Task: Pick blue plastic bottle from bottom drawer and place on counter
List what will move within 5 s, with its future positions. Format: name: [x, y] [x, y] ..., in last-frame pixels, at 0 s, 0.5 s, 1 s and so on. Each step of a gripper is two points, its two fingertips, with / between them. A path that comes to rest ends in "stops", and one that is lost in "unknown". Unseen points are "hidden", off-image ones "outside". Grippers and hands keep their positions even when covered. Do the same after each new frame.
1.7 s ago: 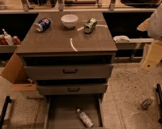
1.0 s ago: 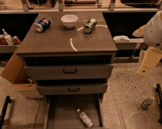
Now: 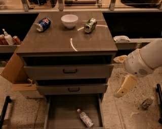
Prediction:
robot gripper: [116, 96]/[114, 59] [113, 105]/[111, 70] [109, 113]/[107, 81] [107, 119]/[105, 88] [106, 119]/[105, 88] [100, 121]/[98, 93] [95, 124]/[94, 98] [91, 126]/[91, 101] [87, 127]/[89, 105] [84, 127]/[88, 107] [83, 127]/[88, 107]

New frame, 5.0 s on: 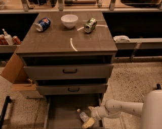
robot gripper: [83, 127]/[88, 107] [82, 127]/[88, 107] [80, 126]/[87, 107] [79, 126]/[86, 106] [79, 124]/[86, 106] [79, 124]/[86, 106] [79, 124]/[86, 106] [79, 124]/[86, 107] [79, 124]/[86, 107] [80, 123]/[85, 109] [80, 122]/[84, 111]

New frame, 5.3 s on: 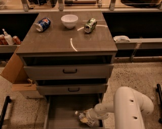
clear plastic bottle with blue label: [86, 119] [88, 116] [91, 113] [91, 112] [93, 110] [95, 105] [97, 101] [100, 96] [103, 90] [106, 84] [109, 78]
robot gripper: [81, 121]/[84, 112] [84, 117]/[86, 108] [87, 116]/[88, 106] [88, 115]/[89, 105] [90, 113]/[89, 103] [93, 110]/[92, 99] [96, 106]/[95, 94] [100, 102]/[98, 90] [103, 96]/[100, 83] [106, 90]/[103, 77] [109, 85]/[106, 71]

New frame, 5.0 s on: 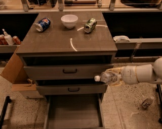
clear plastic bottle with blue label: [109, 78] [113, 62] [115, 53] [116, 47] [116, 41] [111, 38] [105, 35] [103, 35] [98, 35] [94, 35] [90, 36]
robot gripper: [109, 85]/[106, 71] [114, 70]/[110, 54] [116, 62]/[111, 45] [116, 56]/[111, 39] [116, 50]/[111, 33] [110, 46]/[104, 30] [105, 42]/[97, 28] [102, 41]/[95, 27] [97, 40]/[91, 27] [91, 40]/[87, 28] [87, 41]/[83, 29]

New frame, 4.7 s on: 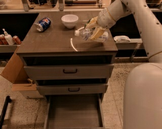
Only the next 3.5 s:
clear plastic bottle with blue label: [92, 35] [89, 37] [87, 37] stops
robot gripper: [90, 40]/[85, 28] [86, 41]/[82, 30] [84, 43]/[79, 30] [85, 44]/[79, 28] [89, 46]/[81, 22] [90, 44]/[83, 19] [94, 42]/[88, 17] [97, 41]/[91, 15]

